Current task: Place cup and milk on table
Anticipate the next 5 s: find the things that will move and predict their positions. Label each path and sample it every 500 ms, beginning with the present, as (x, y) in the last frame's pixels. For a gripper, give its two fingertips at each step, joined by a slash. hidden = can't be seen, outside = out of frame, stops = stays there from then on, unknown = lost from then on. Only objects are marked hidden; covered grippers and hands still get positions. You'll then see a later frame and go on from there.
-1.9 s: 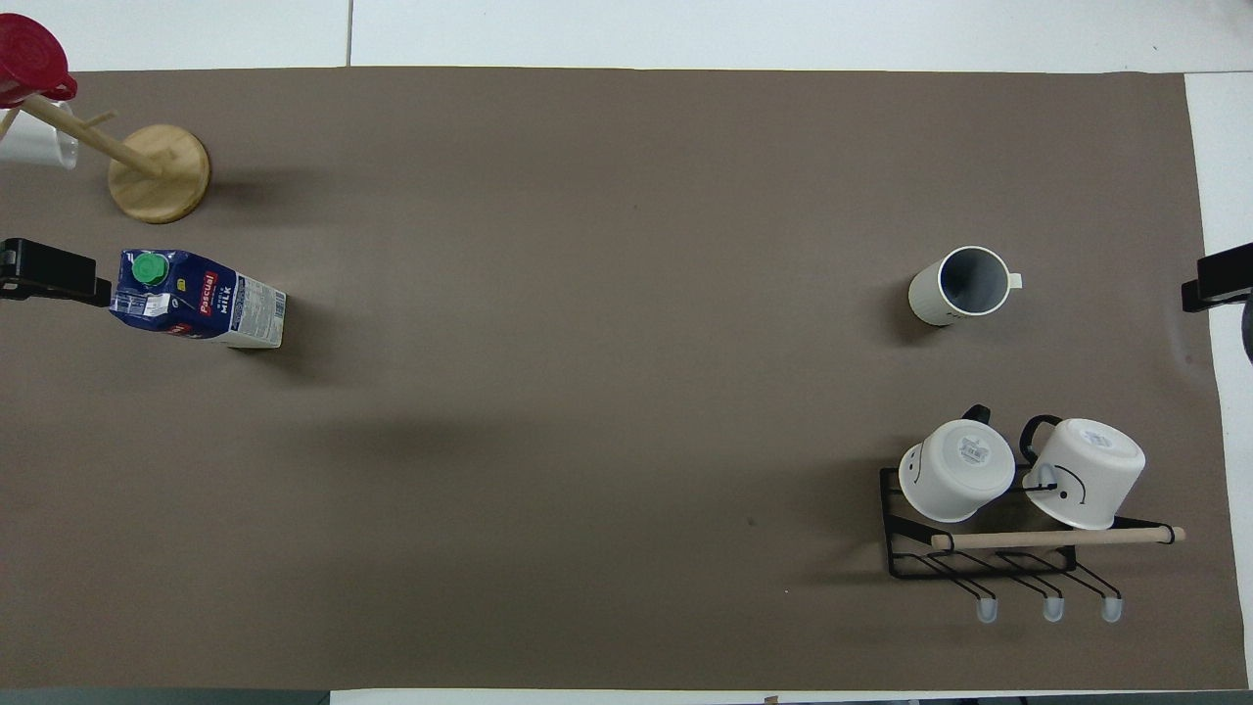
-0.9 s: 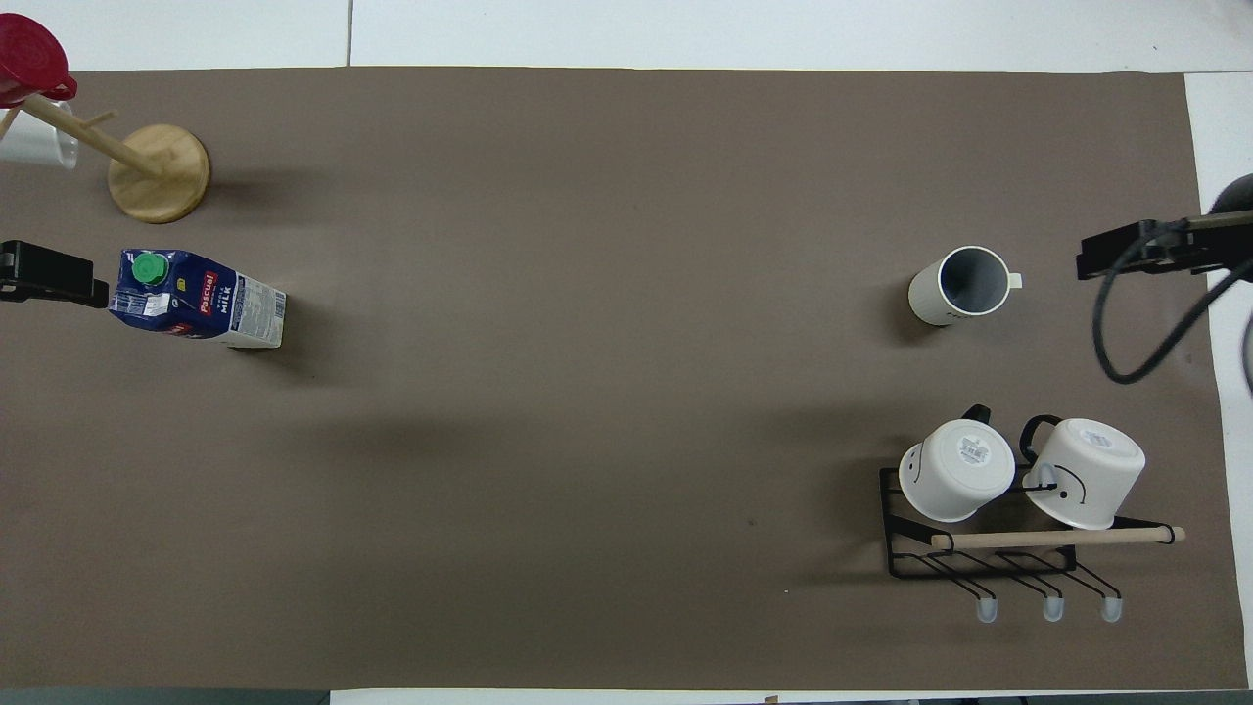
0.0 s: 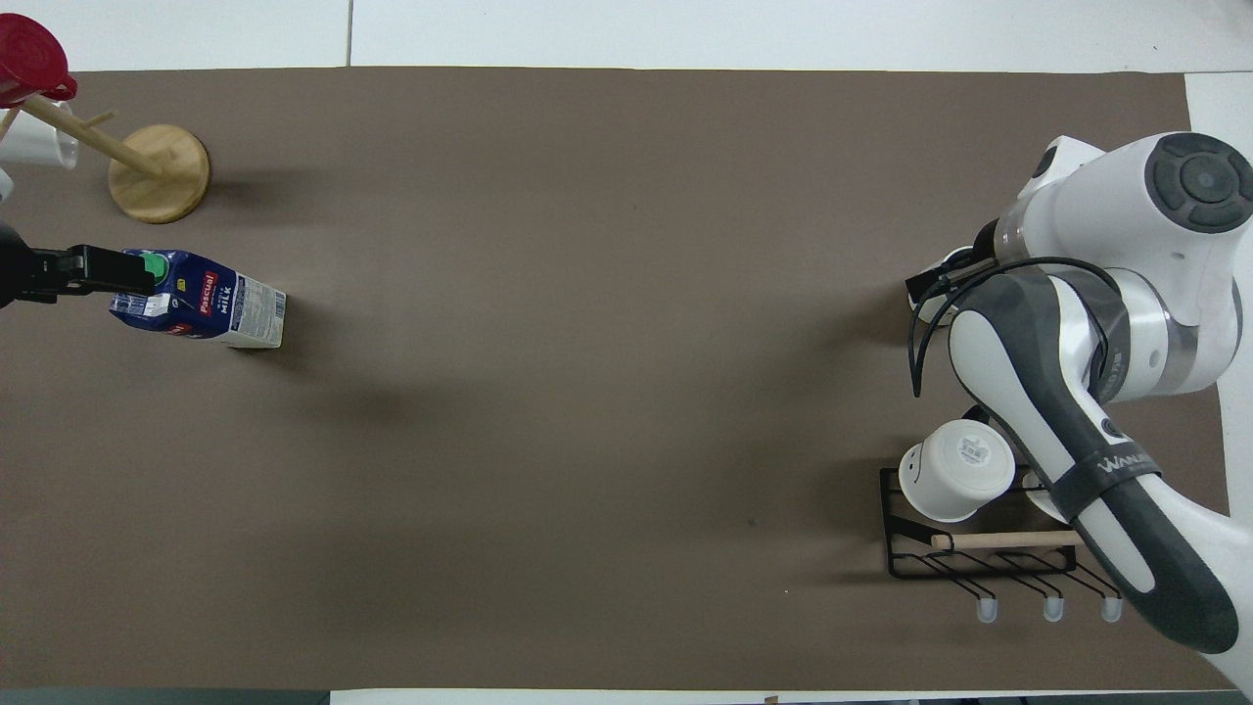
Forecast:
blue milk carton: (198, 298) (198, 298) (198, 298) (198, 298) (198, 298) (199, 298) (194, 290) (215, 273) (326, 274) (473, 300) (525, 315)
white cup with grey interior: (961, 286) (960, 286) (947, 283) (864, 287) hidden hidden hidden hidden hidden (629, 325) (629, 325)
robot's left gripper: (140, 281)/(48, 290) (188, 280)/(104, 290) (193, 281)/(111, 293) (186, 282)/(103, 294) (196, 282)/(114, 293) (183, 284)/(136, 291) (175, 279)/(137, 285) (176, 254)/(136, 262) (306, 249)/(267, 262) (484, 282)/(448, 296) (523, 296)/(487, 310)
robot's right gripper: (995, 261)/(923, 287) (963, 275)/(919, 293) (935, 288)/(932, 289) (839, 281)/(836, 281) (691, 318)/(687, 318) (618, 312)/(615, 312) (598, 327)/(595, 327) (613, 330)/(592, 329) (718, 278)/(640, 263) (856, 262)/(765, 241) (1063, 271)/(960, 259)

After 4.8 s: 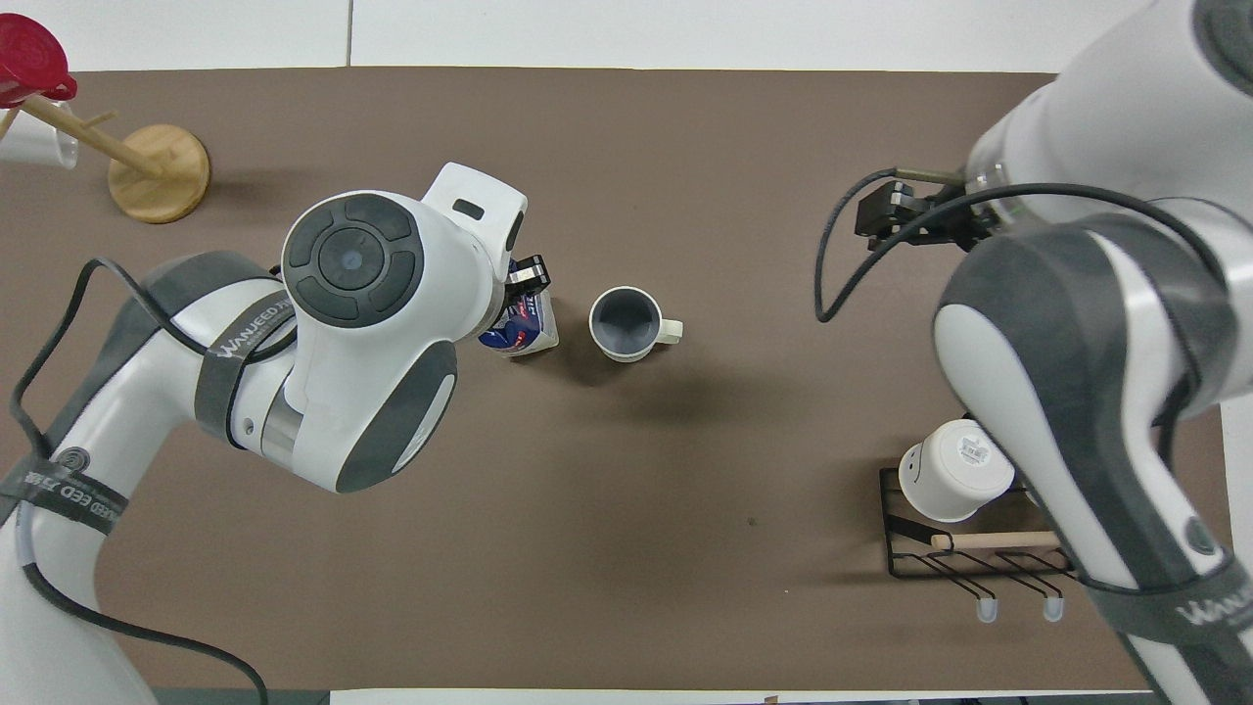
blue milk carton: (513, 311) (535, 318) stops
robot's left gripper: (509, 290)/(473, 304) (536, 302)/(500, 315) (540, 303)/(504, 316) (560, 295)/(482, 322) (546, 281)/(465, 310) (507, 274)/(424, 303) (363, 247)/(276, 268) (230, 244)/(138, 260) (107, 255)/(3, 268) (69, 257)/outside (60, 261)/outside
robot's right gripper: (973, 258)/(875, 240) (1169, 289)/(1063, 281) outside/(1197, 319) outside/(1204, 329) outside/(1149, 320) outside/(1138, 303) outside/(1135, 303) outside/(1135, 303) outside/(1135, 303) outside/(1136, 315) outside/(1136, 315)

